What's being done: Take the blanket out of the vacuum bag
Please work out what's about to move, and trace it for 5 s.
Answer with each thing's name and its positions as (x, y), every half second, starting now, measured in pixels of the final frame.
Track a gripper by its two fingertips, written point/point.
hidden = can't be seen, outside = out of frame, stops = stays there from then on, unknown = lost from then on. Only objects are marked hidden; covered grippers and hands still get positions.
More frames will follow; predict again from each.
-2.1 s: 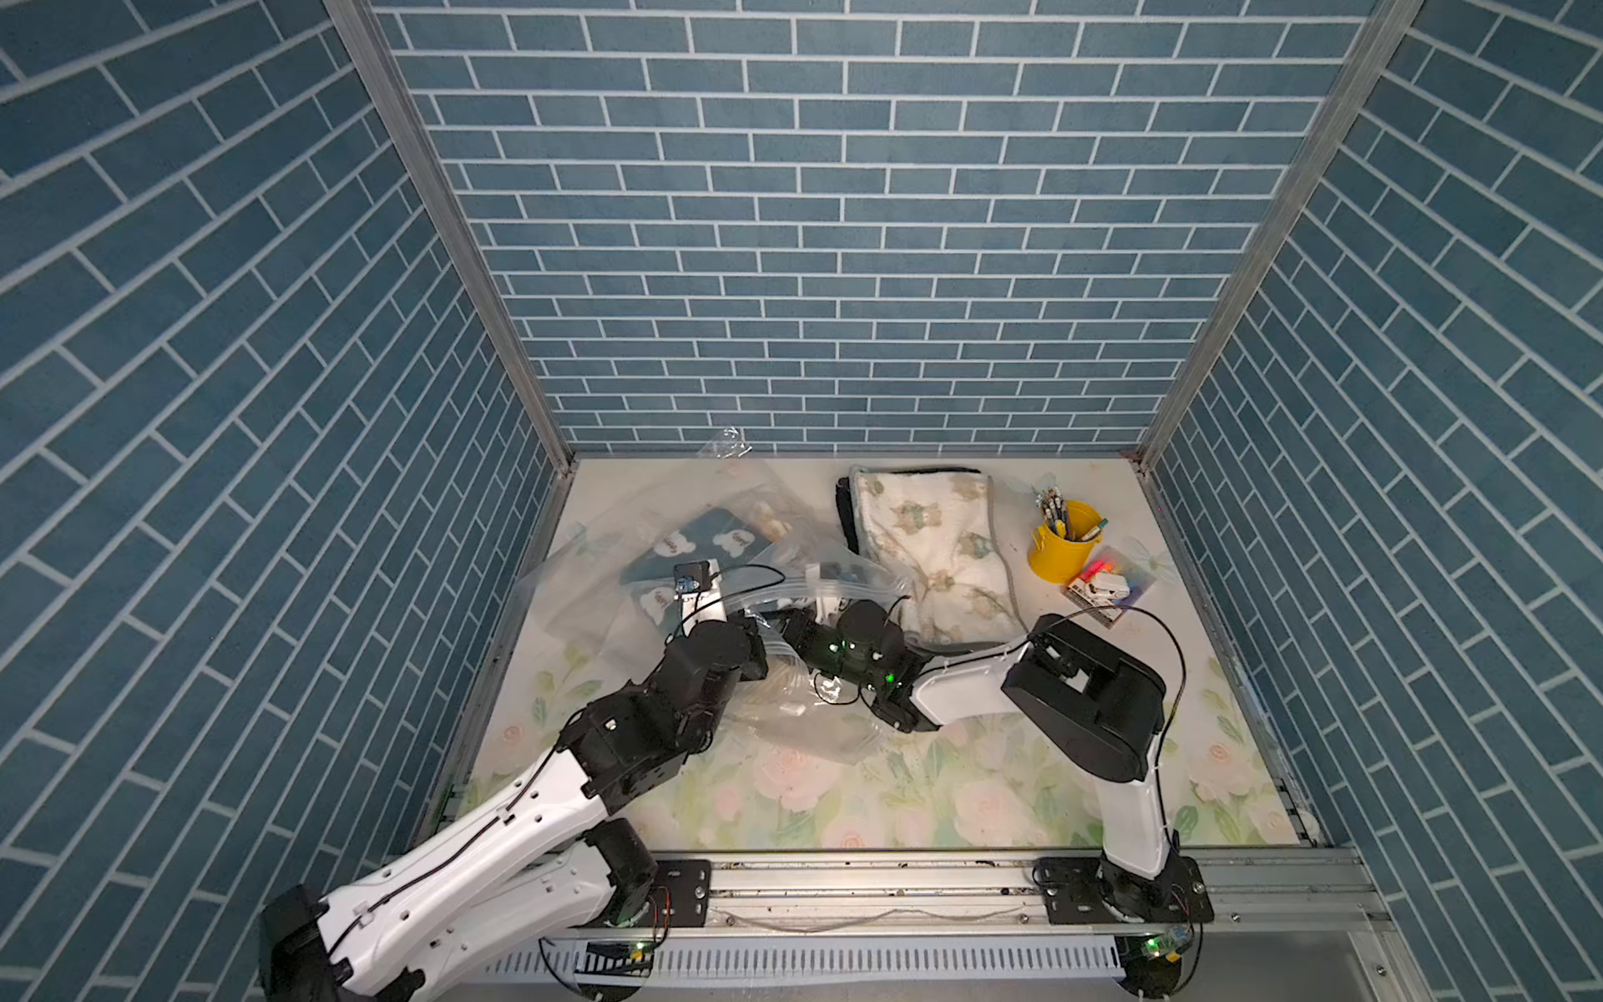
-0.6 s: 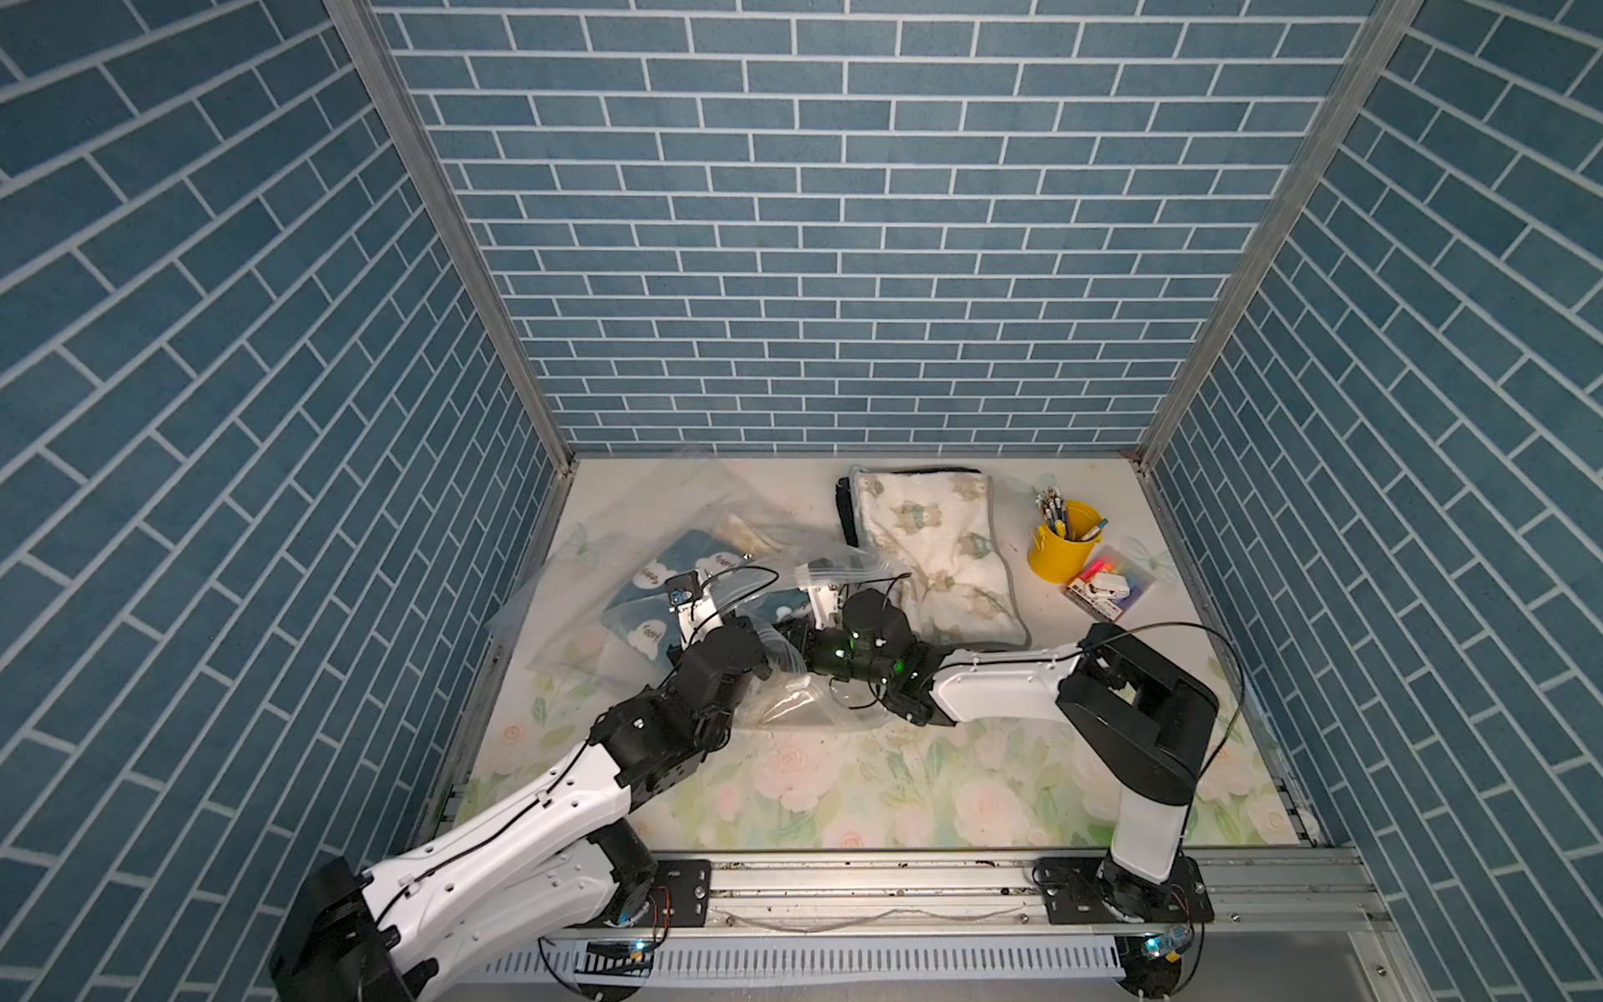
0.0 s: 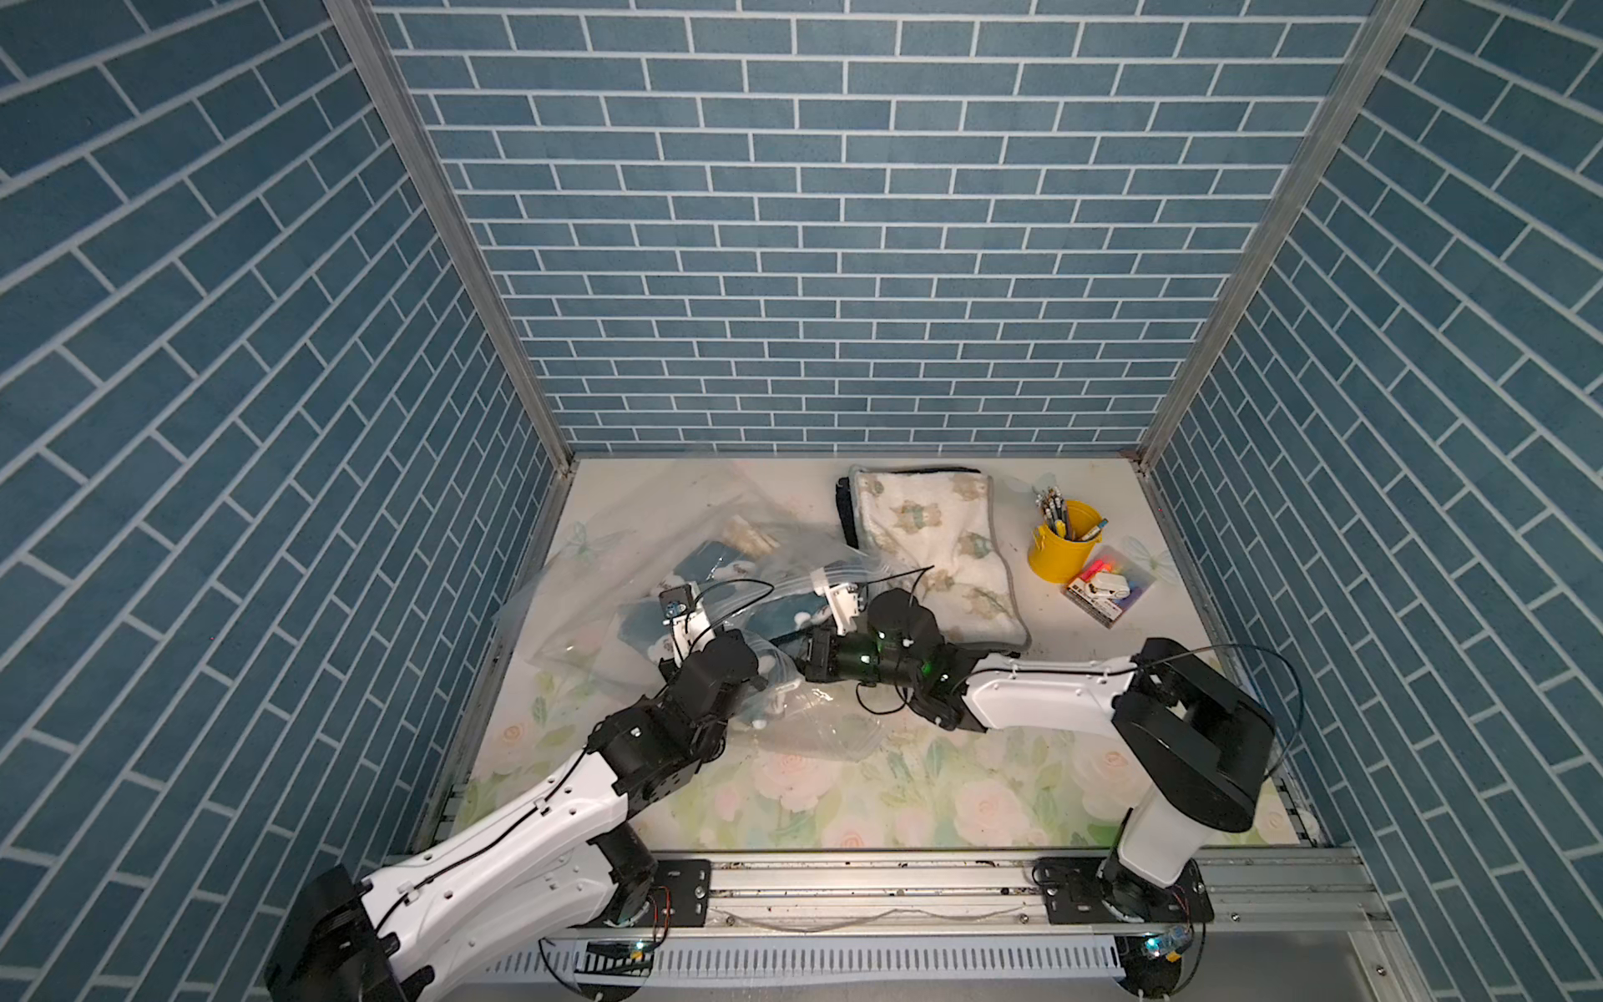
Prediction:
blue cloud-pattern blanket: (734, 626) (761, 646) (792, 661) (822, 635) (841, 562) (879, 485) (936, 461) (952, 449) (959, 460) (943, 515) (936, 562)
robot's left gripper: (717, 623)/(720, 623) (716, 625)/(718, 624) (717, 627)/(719, 626) (712, 636)/(714, 635) (705, 639)/(707, 638) (693, 660)/(695, 659) stops
robot's right gripper: (769, 645)/(771, 645) (793, 669)/(795, 668) (805, 696)/(807, 695) (822, 651)/(823, 649) (836, 522)/(837, 520) (915, 366)/(916, 366) (976, 404)/(977, 404) (978, 321)/(979, 322) (930, 492)/(931, 493) (967, 417)/(968, 418) (946, 611)/(947, 612)

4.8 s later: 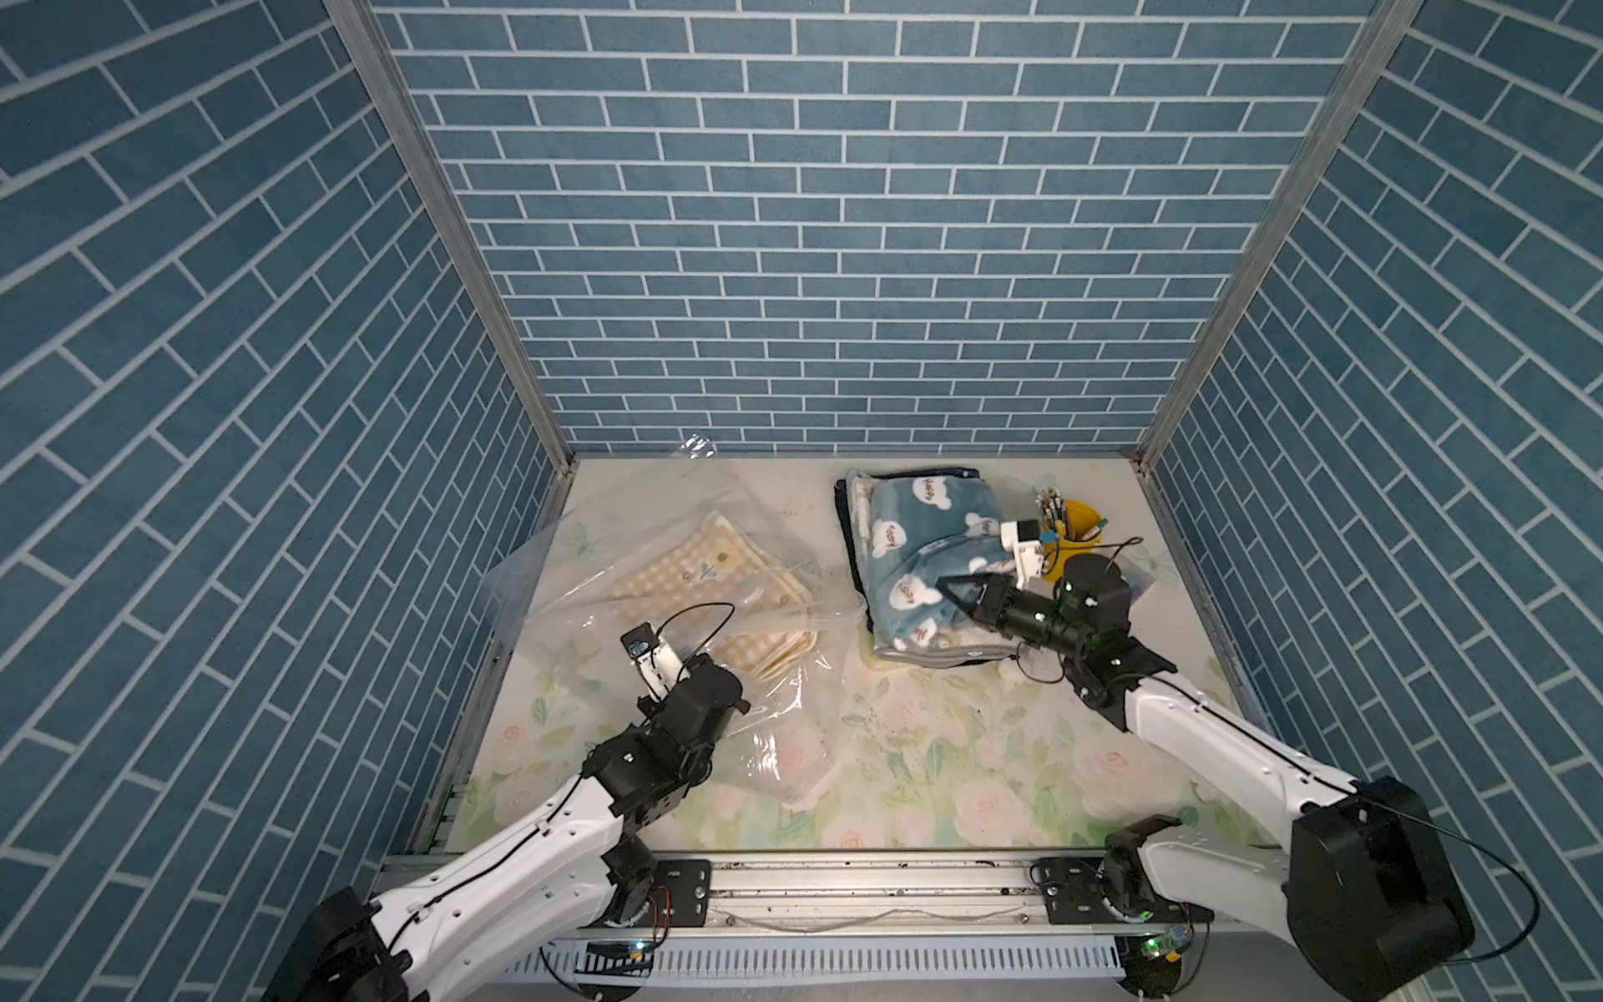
blue cloud-pattern blanket: (934, 556) (939, 571) (944, 584) (944, 586) (944, 586) (946, 591) (949, 585) (941, 559) (918, 543) stops
robot's right gripper: (940, 579)/(941, 580) (947, 636)/(957, 643) (947, 592)/(968, 594) (883, 504)/(922, 500) (873, 495)/(919, 490) (888, 510)/(899, 508) (915, 479)/(918, 478) (907, 430)/(909, 430) (869, 471)/(892, 473) (937, 460)/(971, 464) (967, 605)/(991, 624)

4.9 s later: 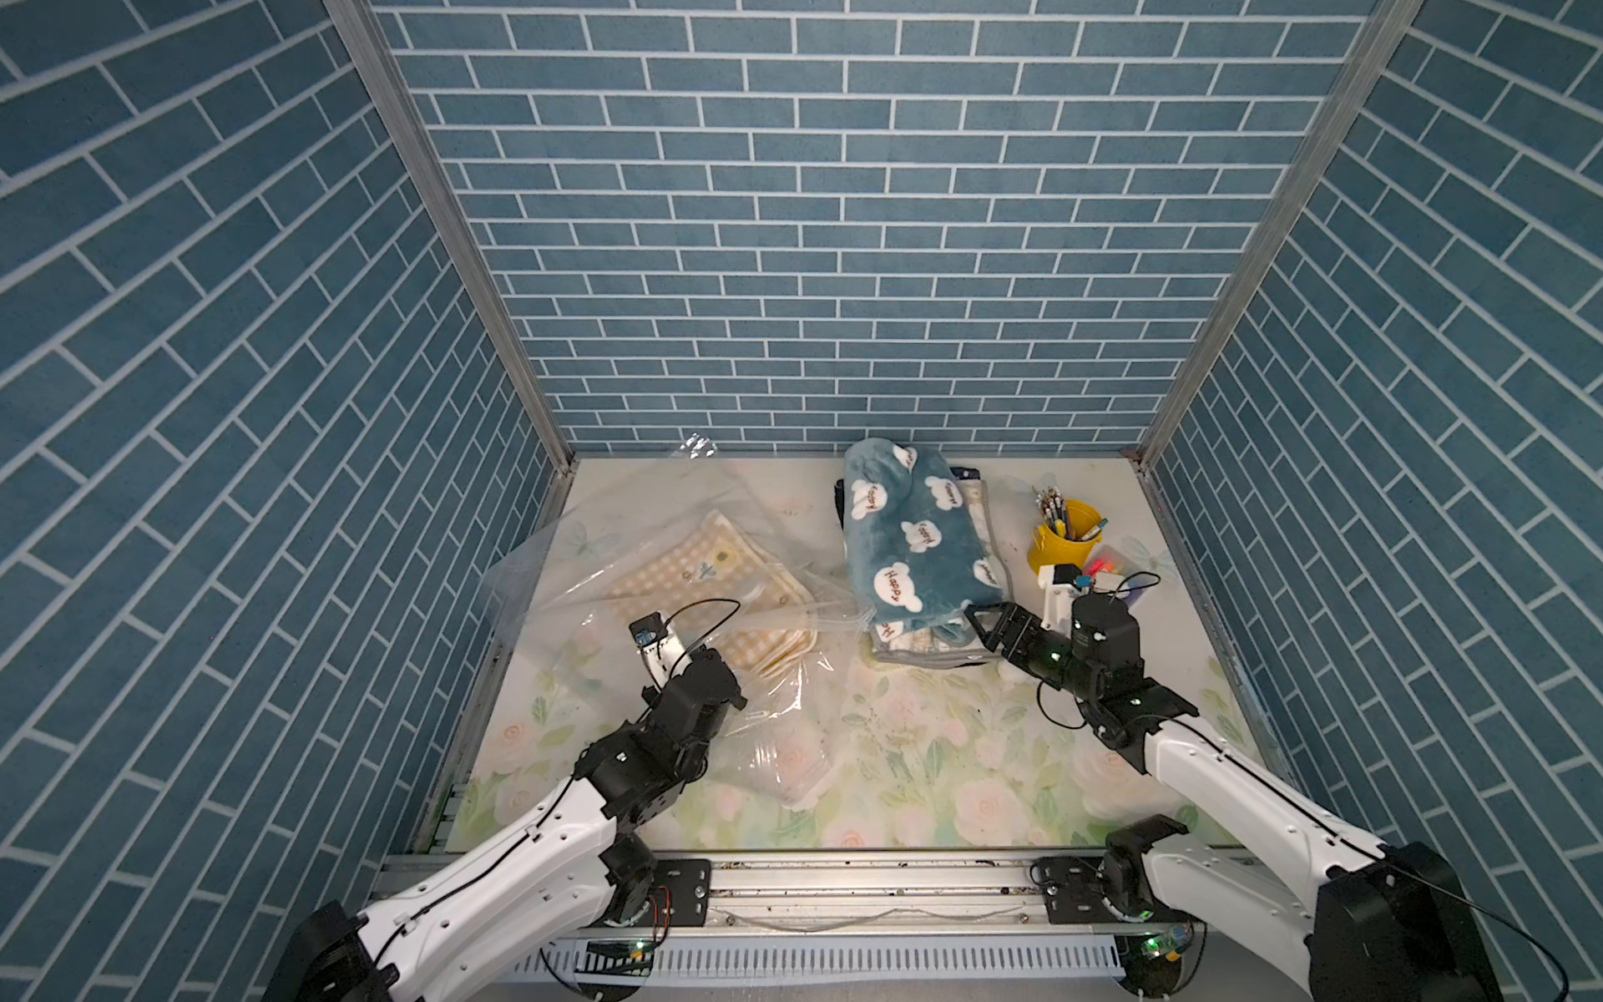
robot's right gripper: (968, 609)/(995, 627) (959, 601)/(979, 623) (953, 610)/(974, 633) (960, 595)/(963, 597) (981, 559)/(982, 559) (983, 551)/(985, 551) (992, 586)/(1018, 591) (942, 628)/(959, 649) (937, 605)/(940, 633) (917, 585)/(920, 617) (903, 587)/(904, 593)

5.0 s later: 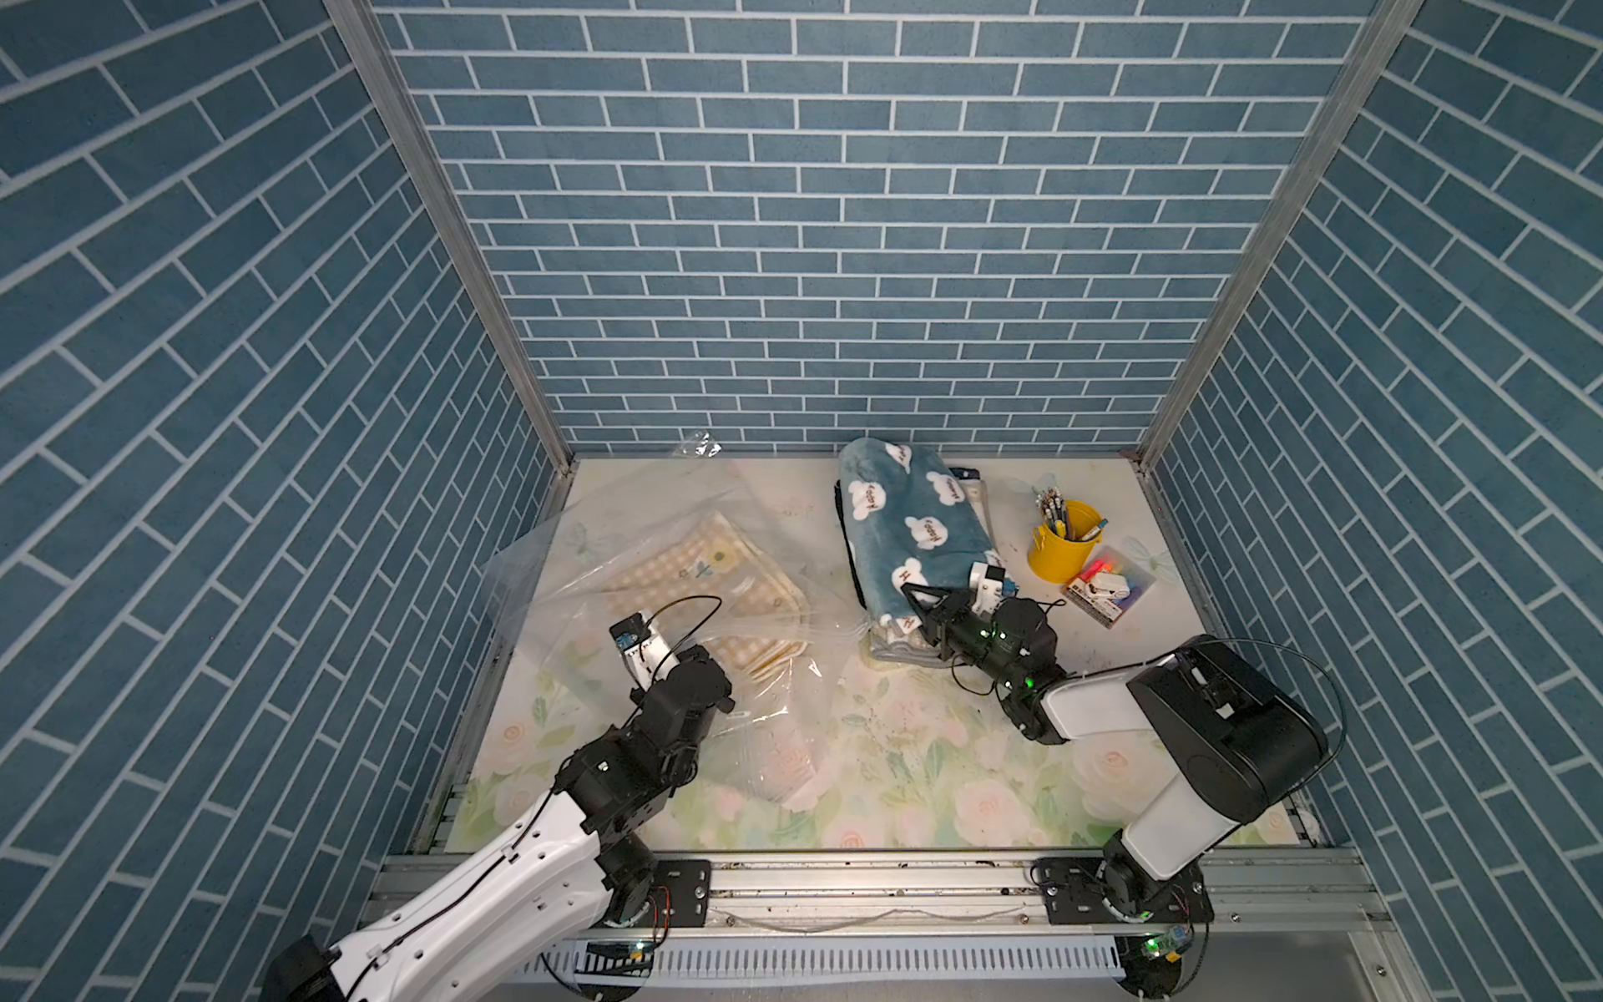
robot's left gripper: (690, 640)/(692, 639) (688, 640)/(690, 639) (688, 640)/(690, 639) (687, 639)/(689, 638) (686, 632)/(688, 631) (694, 631)/(696, 631) (711, 632)/(713, 632) (718, 636)/(720, 636) (718, 637)/(720, 636) (728, 639)/(730, 638) (731, 634)/(733, 634)
robot's right gripper: (903, 587)/(904, 593) (922, 552)/(921, 556) (917, 522)/(919, 524) (907, 629)/(916, 639) (936, 654)/(956, 665) (956, 700)/(963, 701) (895, 705)/(895, 704) (812, 731)/(812, 731) (766, 679)/(767, 679) (781, 696)/(782, 696) (744, 685)/(744, 685)

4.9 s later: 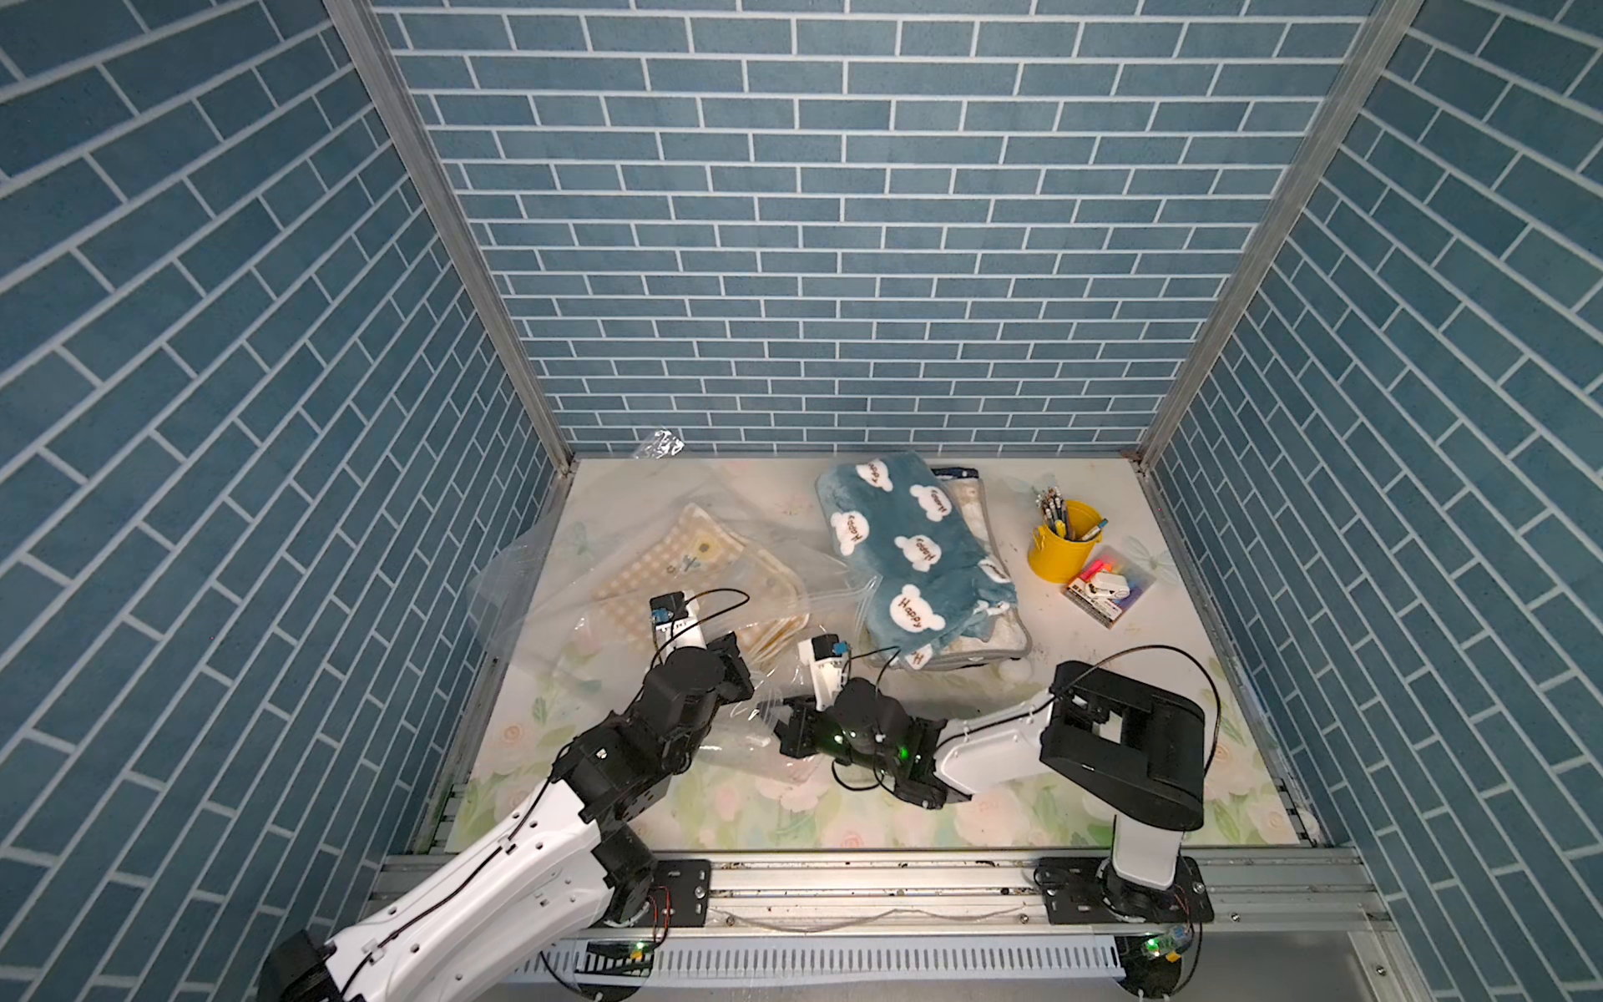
yellow checkered blanket: (701, 591) (701, 588) (701, 586) (700, 586) (699, 586) (696, 586) (694, 586) (728, 615) (776, 659) stops
robot's right gripper: (760, 707)/(760, 707) (753, 653)/(754, 654) (766, 670)/(770, 671) (752, 658)/(770, 668) (742, 646)/(755, 665) (729, 633)/(741, 652) (734, 637)/(734, 638) (740, 647)/(741, 648) (805, 706)/(805, 707) (804, 712)/(823, 725) (794, 704)/(813, 716)

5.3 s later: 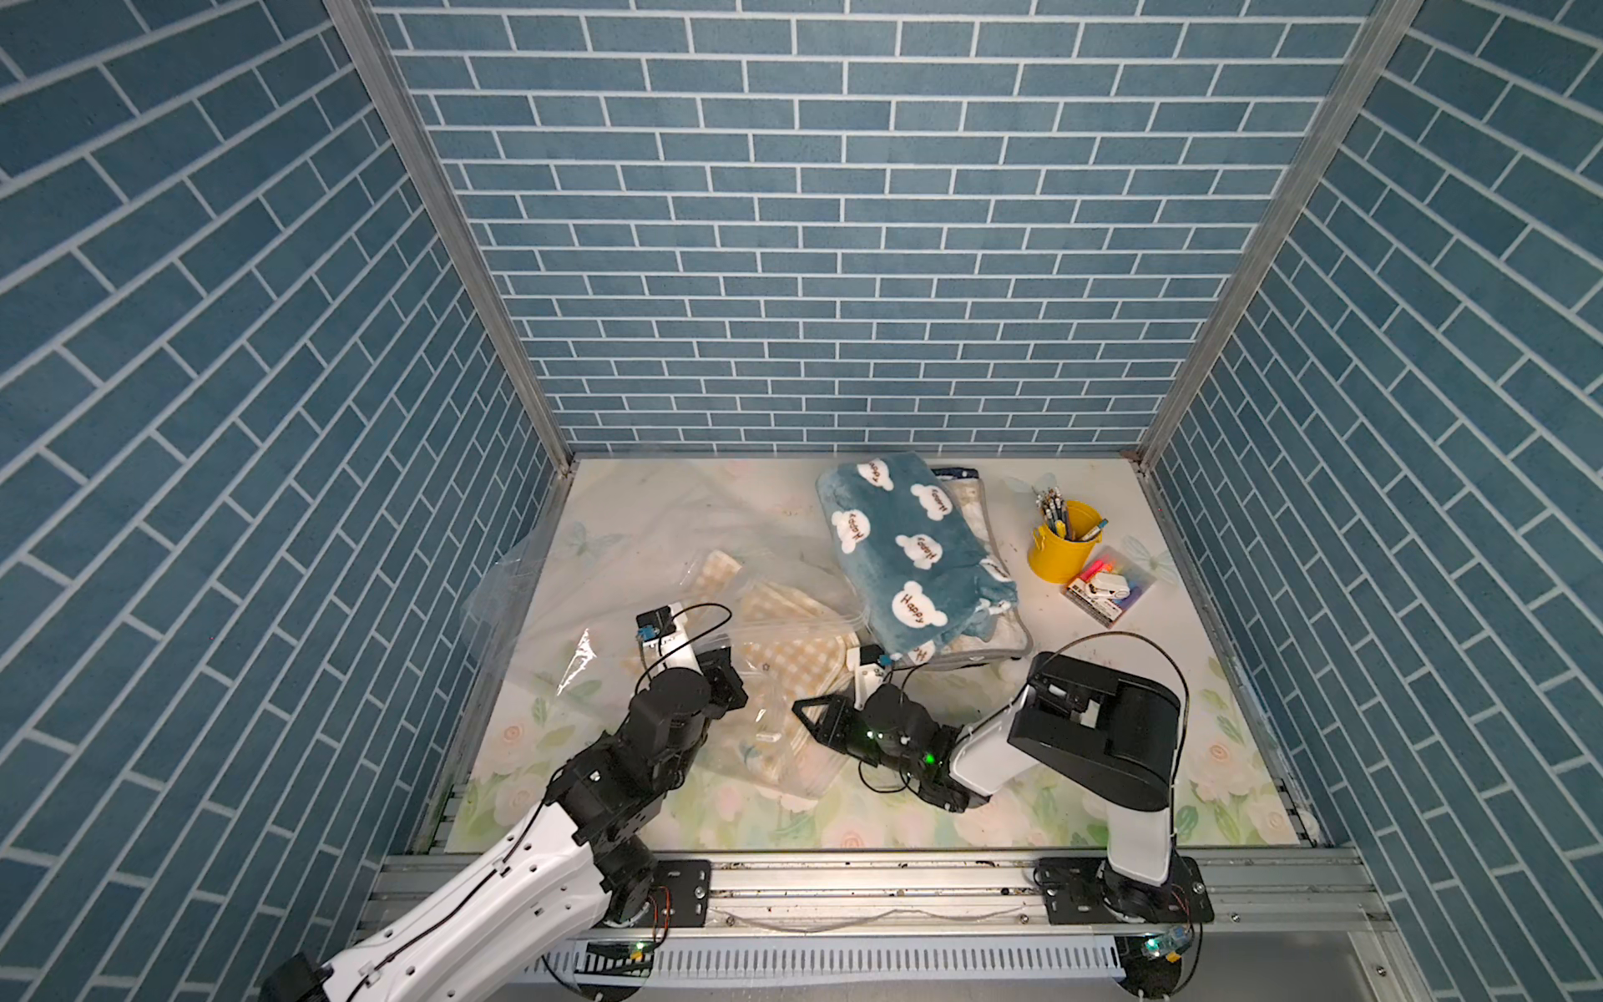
yellow checkered blanket: (769, 654) (778, 666) (786, 679) (799, 677) (800, 610) (837, 500) (928, 455) (919, 401) (917, 488) (920, 502) (930, 529)
robot's left gripper: (726, 639)/(728, 639) (725, 639)/(727, 639) (714, 637)/(716, 636) (703, 638)/(705, 637) (685, 653)/(687, 652) (671, 666)/(673, 665) (662, 669)/(664, 668) (668, 668)/(670, 666) (671, 661)/(673, 660) stops
robot's right gripper: (795, 705)/(802, 708) (779, 696)/(780, 697) (782, 689)/(783, 689) (779, 660)/(780, 660) (801, 575)/(802, 574) (879, 376)/(879, 375) (956, 369)/(956, 369) (947, 316)/(947, 317) (925, 549)/(926, 549) (946, 486)/(947, 487) (965, 558)/(966, 559)

